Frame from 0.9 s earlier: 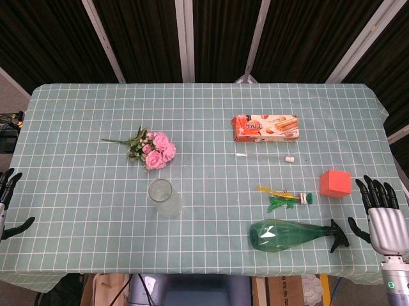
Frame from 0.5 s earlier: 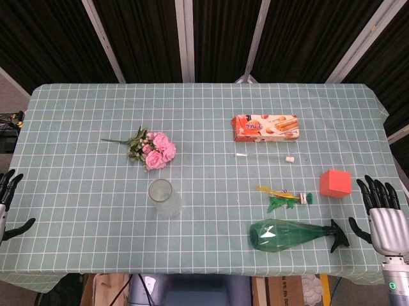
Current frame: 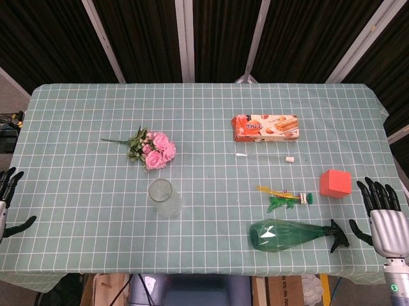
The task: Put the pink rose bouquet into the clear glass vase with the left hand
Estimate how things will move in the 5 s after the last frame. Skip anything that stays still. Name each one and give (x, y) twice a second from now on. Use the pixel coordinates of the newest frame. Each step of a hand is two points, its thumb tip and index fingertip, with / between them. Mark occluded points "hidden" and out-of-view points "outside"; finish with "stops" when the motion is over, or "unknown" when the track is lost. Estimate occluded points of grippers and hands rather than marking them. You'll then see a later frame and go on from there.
pink rose bouquet: (149, 149) (149, 149) (149, 149) (149, 149) (149, 149) (149, 149) (149, 150) (146, 140) (130, 127) (114, 124) (136, 140)
left robot hand: (35, 217)/(23, 172) (44, 208)/(39, 163) (67, 178)/(75, 134) (99, 166)/(111, 126) (126, 164)/(139, 128) (139, 163)/(154, 130) (148, 158)/(158, 137) (142, 150)/(152, 127) (120, 146)/(128, 121) (105, 145)/(114, 119) (126, 162)/(136, 135)
right robot hand: (351, 221)/(358, 182) (352, 221)/(360, 182) (352, 221)/(360, 182) (357, 219)/(366, 180) (360, 219)/(370, 181) (361, 219)/(370, 181) (362, 219)/(371, 180) (361, 219)/(370, 181) stops

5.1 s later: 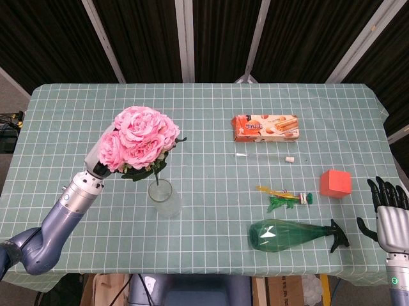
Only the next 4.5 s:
pink rose bouquet: (140, 143) (151, 149) (166, 167) (161, 180) (142, 182) (135, 183) stops
left robot hand: (130, 165)/(140, 138) (142, 170)/(152, 143) (155, 182)/(164, 157) (147, 194)/(163, 160) (123, 201)/(150, 154) (109, 200)/(136, 150) (103, 195)/(121, 147) (60, 194)/(59, 152) (33, 207)/(22, 165) (25, 211)/(11, 169)
right robot hand: (359, 218)/(368, 180) (360, 218)/(371, 180) (362, 218)/(373, 179) (361, 218)/(373, 179) (360, 217)/(372, 179) (359, 217)/(372, 179) (356, 217)/(368, 179) (353, 218)/(363, 180) (347, 222)/(352, 183) (347, 221)/(352, 183)

